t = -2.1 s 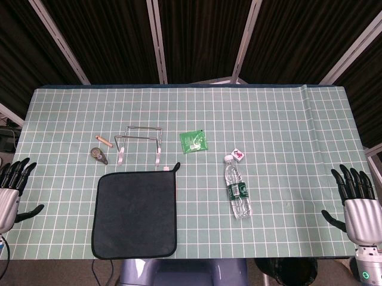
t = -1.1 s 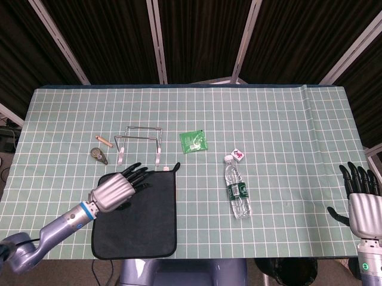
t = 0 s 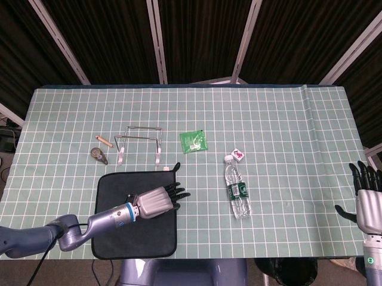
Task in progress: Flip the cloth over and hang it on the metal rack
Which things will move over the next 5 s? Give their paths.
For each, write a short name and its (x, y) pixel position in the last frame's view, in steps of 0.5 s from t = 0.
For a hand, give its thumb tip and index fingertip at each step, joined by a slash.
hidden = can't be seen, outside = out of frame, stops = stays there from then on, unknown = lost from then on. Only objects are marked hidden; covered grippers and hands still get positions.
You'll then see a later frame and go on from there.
gray and blue cloth: (135, 214) (135, 214) (135, 214) (133, 214) (126, 214) (118, 214) (115, 215) stops
left robot hand: (167, 210)/(180, 206) (170, 209)/(181, 206) (171, 209)/(180, 204) (166, 208)/(173, 204) (144, 209)/(151, 205) (114, 212)/(124, 207) (99, 218)/(111, 209) (98, 217)/(109, 209) (95, 216)/(107, 205) (82, 209)/(106, 185) (127, 198)/(136, 186)

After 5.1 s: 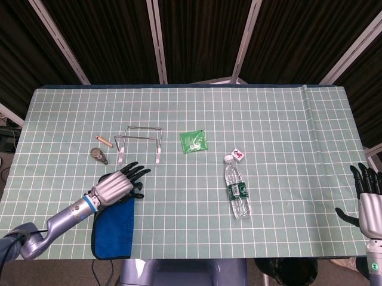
left robot hand: (135, 196)/(142, 186) (141, 196)/(147, 189) (142, 196)/(147, 187) (143, 196)/(147, 188) (142, 195)/(145, 189) (138, 192)/(140, 187) (127, 186)/(130, 182) (115, 184)/(116, 176) (95, 183)/(106, 158) (93, 181)/(107, 149) (113, 179)/(123, 160)

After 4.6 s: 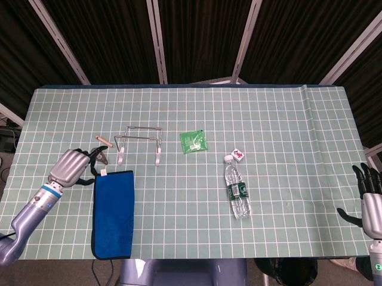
gray and blue cloth: (113, 214) (113, 214) (113, 214) (113, 214) (113, 214) (113, 214) (114, 214) (116, 211) (127, 189) (115, 153) (130, 137)
left robot hand: (94, 181)/(107, 147) (118, 178)/(127, 163) (123, 176)/(129, 166) (127, 179)/(132, 170) (128, 179)/(133, 171) (128, 180)/(131, 176) (127, 180)/(130, 176) (126, 179)/(128, 174) (119, 167)/(121, 161) (100, 145)/(104, 137) (117, 124)/(121, 116)
right robot hand: (337, 209)/(353, 166) (339, 208)/(355, 166) (340, 208)/(356, 165) (340, 208)/(356, 165) (340, 208)/(356, 165) (340, 208)/(356, 165) (340, 208)/(356, 165) (340, 208)/(356, 165) (340, 209)/(358, 165) (341, 209)/(359, 165) (344, 207)/(364, 164)

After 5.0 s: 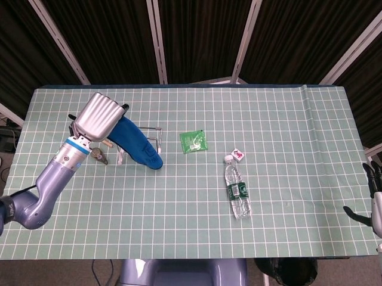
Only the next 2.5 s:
gray and blue cloth: (130, 137) (132, 135) (134, 135) (137, 139) (138, 144) (138, 146)
left robot hand: (117, 124)/(121, 116) (128, 116)/(133, 109) (138, 111)/(143, 104) (143, 117)/(148, 111) (148, 126)/(154, 107) (154, 130)/(161, 93)

